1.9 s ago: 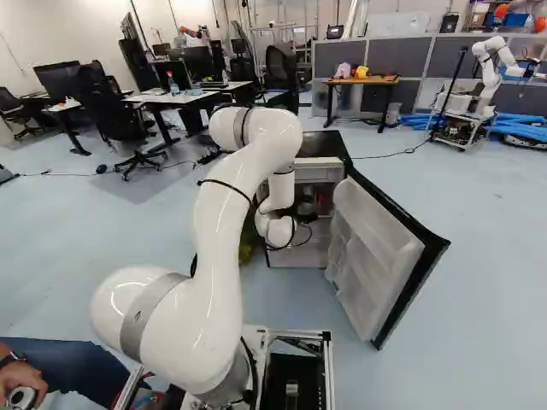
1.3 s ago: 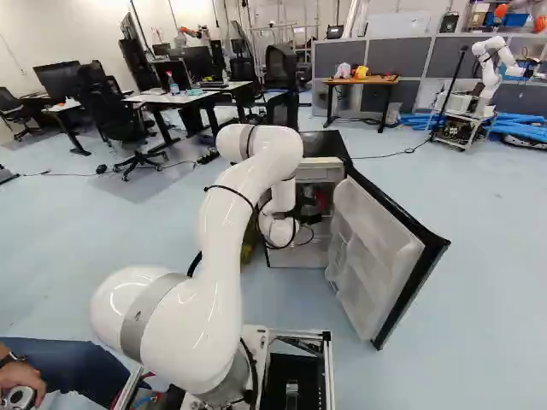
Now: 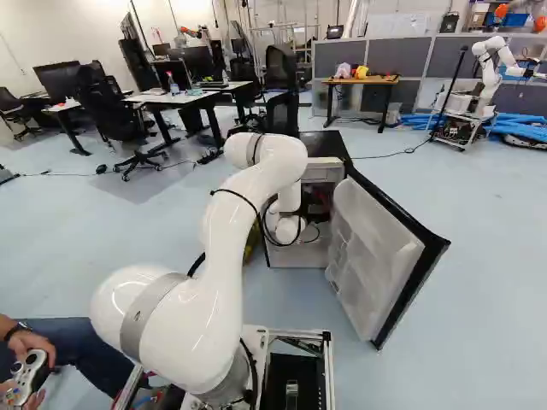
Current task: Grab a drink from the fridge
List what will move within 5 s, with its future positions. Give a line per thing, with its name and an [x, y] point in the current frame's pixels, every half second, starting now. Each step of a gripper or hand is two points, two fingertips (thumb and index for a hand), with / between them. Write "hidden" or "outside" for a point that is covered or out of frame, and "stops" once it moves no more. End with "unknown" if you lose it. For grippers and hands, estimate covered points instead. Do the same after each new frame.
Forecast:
silver game controller: [26, 378] [29, 366] [31, 358] stops
hand on the left: [17, 385]/[44, 391] [19, 371]/[47, 379] [20, 363]/[49, 371] stops
hand on the right: [22, 358]/[51, 366] [25, 349]/[53, 354] [26, 345]/[54, 347] [24, 347]/[54, 347] stops

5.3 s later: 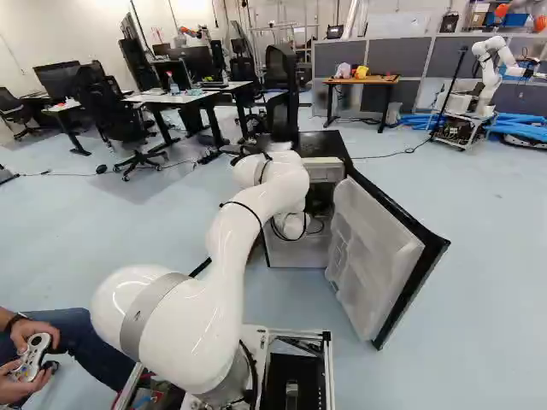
red drink can: [322, 199] [322, 199] [322, 199] [320, 199] [318, 199] [315, 199] [310, 199] [305, 199] [297, 198] [293, 196] [289, 194]
robot gripper: [309, 202]/[333, 203] [310, 201]/[332, 202] [315, 201]/[328, 202] [315, 201]/[326, 202] [312, 201]/[324, 202] [309, 201]/[320, 202] [303, 201]/[317, 202] [298, 201]/[312, 202] [290, 201]/[306, 202] [285, 199]/[301, 200] [281, 196]/[297, 198]
hand on the left: [21, 362]/[50, 370] [22, 373]/[50, 370] [21, 370]/[48, 369] [19, 370]/[47, 369] [19, 369]/[46, 369] [18, 369]/[46, 369] [19, 368]/[45, 369] [21, 366]/[45, 370] [19, 365]/[45, 370] [18, 366]/[44, 372] [16, 369]/[43, 374]

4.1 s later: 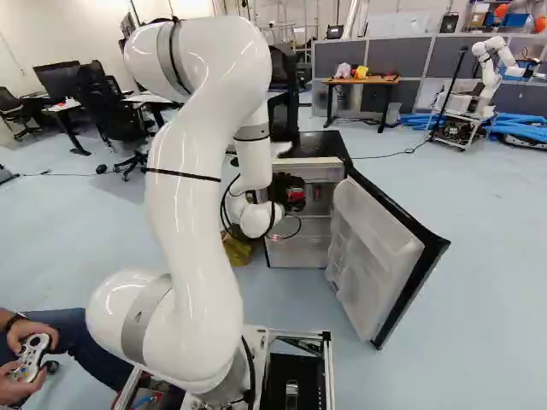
red drink can: [296, 198] [292, 196] [288, 193] [284, 190] [283, 184] [283, 178] [283, 173] [283, 167] [283, 160] [283, 155] [283, 150]
robot gripper: [288, 201]/[304, 202] [284, 198]/[300, 200] [280, 196]/[296, 197] [276, 192]/[293, 193] [275, 186]/[292, 187] [275, 181]/[292, 182] [275, 175]/[292, 176] [275, 168]/[292, 169] [275, 161]/[291, 162] [275, 155]/[291, 156] [276, 151]/[291, 151]

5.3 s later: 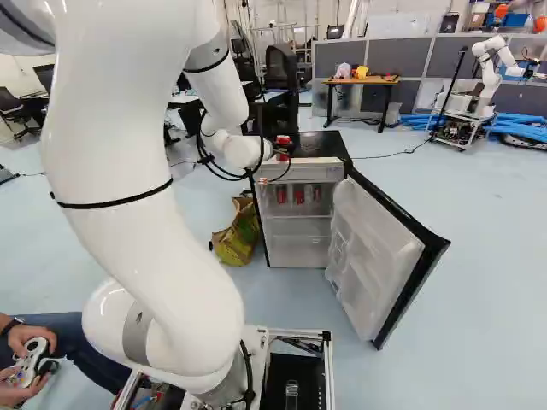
red drink can: [283, 148] [283, 145] [284, 142] [285, 139] [285, 137] [285, 136] [285, 136] [285, 137] [285, 137] [285, 137] hidden
robot gripper: [276, 148]/[291, 149] [277, 145]/[291, 145] [277, 141]/[292, 142] [278, 138]/[292, 139] [278, 137]/[293, 137] [277, 136]/[295, 137] [275, 137]/[298, 138] [272, 138]/[300, 139] [272, 139]/[305, 140] [273, 140]/[310, 142] [279, 141]/[319, 145]
hand on the right: [23, 355]/[51, 352] [23, 355]/[51, 352] [23, 356]/[51, 352] [22, 356]/[51, 353] [20, 356]/[50, 353] [17, 357]/[50, 354] [14, 359]/[50, 354] [12, 360]/[50, 354] stops

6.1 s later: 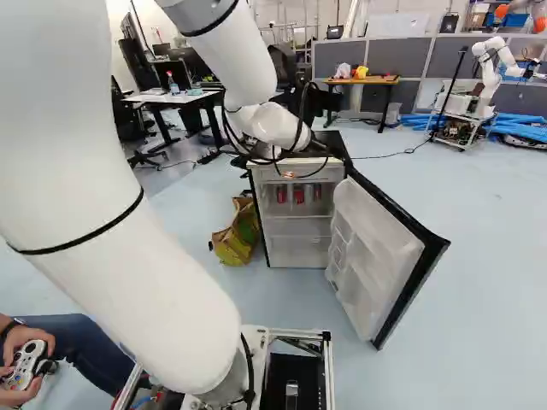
robot gripper: [292, 143]/[341, 155] [306, 145]/[355, 160] [317, 148]/[366, 167] [327, 150]/[374, 177] [342, 154]/[389, 185] [359, 156]/[406, 188] [373, 158]/[418, 189] [386, 160]/[429, 190] [398, 163]/[440, 191] [400, 169]/[438, 197] [398, 177]/[434, 205]

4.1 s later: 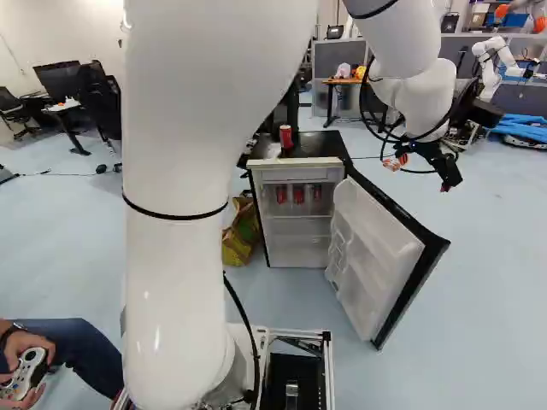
black fridge door with white lining: [382, 254] [382, 254] [382, 254] [382, 254] [382, 254] [382, 254] [382, 254] [379, 254] [365, 256] [353, 257] [337, 257]
robot gripper: [401, 163]/[442, 191] [399, 171]/[437, 199] [398, 178]/[433, 206] [396, 186]/[428, 213] [393, 192]/[426, 219] [391, 196]/[424, 224] [388, 200]/[423, 229] [383, 203]/[418, 235] [377, 209]/[409, 242] [368, 215]/[397, 250] [355, 220]/[385, 257]

